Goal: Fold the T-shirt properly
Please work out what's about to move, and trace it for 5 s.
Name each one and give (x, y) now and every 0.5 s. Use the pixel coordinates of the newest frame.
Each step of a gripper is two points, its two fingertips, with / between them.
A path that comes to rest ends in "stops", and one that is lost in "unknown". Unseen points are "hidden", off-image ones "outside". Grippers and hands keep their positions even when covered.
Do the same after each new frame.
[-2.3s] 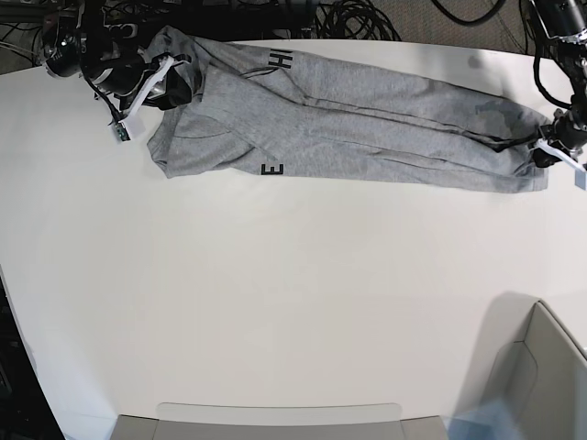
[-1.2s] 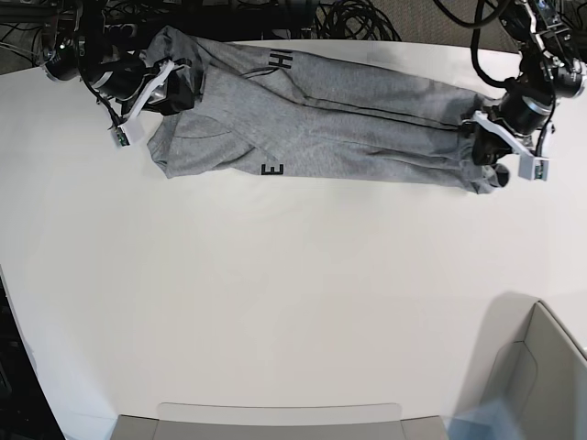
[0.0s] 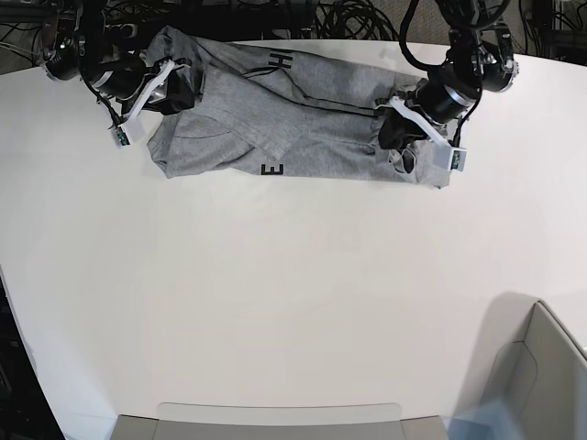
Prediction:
grey printed T-shirt: (296, 115) (296, 115) (296, 115) (296, 115) (296, 115) (296, 115) (296, 115) (296, 117) (247, 132) (254, 148) (284, 147)
robot's left gripper: (382, 135)/(379, 134) (386, 136)/(378, 134) (392, 133)/(392, 133) (335, 121)/(335, 121) (374, 140)/(374, 140) (368, 137)/(367, 136) (368, 136)/(368, 136) (368, 136)/(368, 136) (370, 133)/(369, 132) (428, 133)/(427, 133) (443, 132)/(443, 132)
robot's right gripper: (187, 106)/(176, 109) (187, 107)/(176, 109) (188, 107)/(177, 110) (187, 114)/(176, 117) (164, 120)/(148, 120) (165, 99)/(152, 97) (205, 113)/(192, 111) (228, 122)/(224, 122) (148, 145)/(144, 145) (192, 170)/(187, 172) (284, 163)/(279, 166)

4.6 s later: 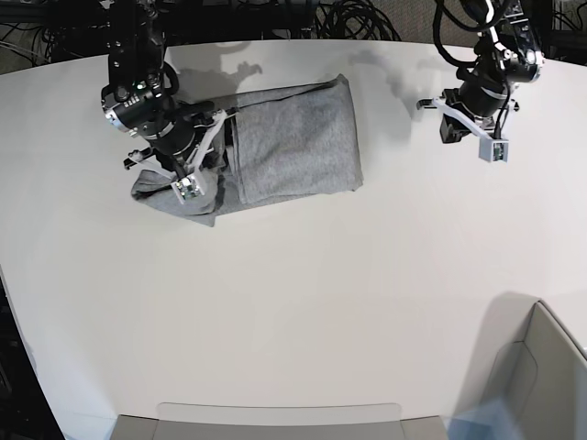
grey printed T-shirt: (260, 150) (290, 147) (289, 150) (298, 145) (302, 144) (303, 144) (303, 144) (315, 158) (338, 187) (332, 199) (334, 201)
robot's left gripper: (437, 135)/(437, 135) (443, 132)/(443, 132) (443, 132)/(443, 132) (443, 132)/(442, 132) (441, 127)/(440, 127) (350, 133)/(350, 133) (294, 89)/(294, 88) (353, 119)/(353, 119) (372, 217)/(372, 217) (346, 253)/(345, 253) (335, 188)/(335, 188)
robot's right gripper: (210, 166)/(205, 168) (293, 168)/(288, 171) (326, 145)/(308, 159) (371, 147)/(355, 163) (366, 176)/(348, 191) (203, 210)/(203, 210) (196, 170)/(196, 170) (243, 146)/(243, 146) (283, 105)/(283, 105) (193, 151)/(193, 151) (163, 160)/(163, 160)

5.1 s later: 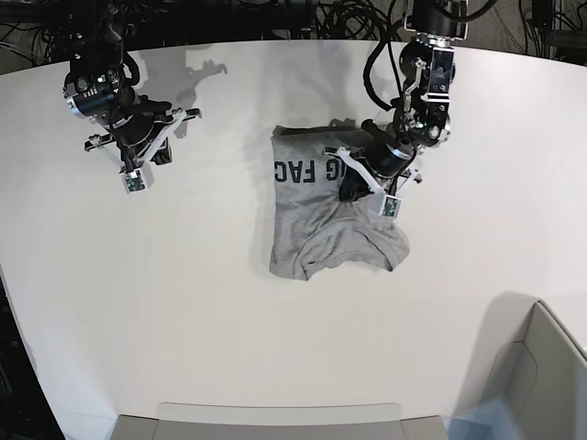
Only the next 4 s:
grey printed T-shirt: (335, 202) (404, 215) (443, 222) stops
robot's left gripper: (337, 188)/(337, 188) (424, 202)/(423, 202) (489, 210)/(488, 210) (476, 200)/(476, 199) (459, 80)/(459, 80) outside outside outside outside
robot's right gripper: (163, 160)/(163, 160) (164, 155)/(163, 155) (176, 150)/(176, 150) (186, 147)/(186, 147) (155, 50)/(155, 50) outside outside outside outside

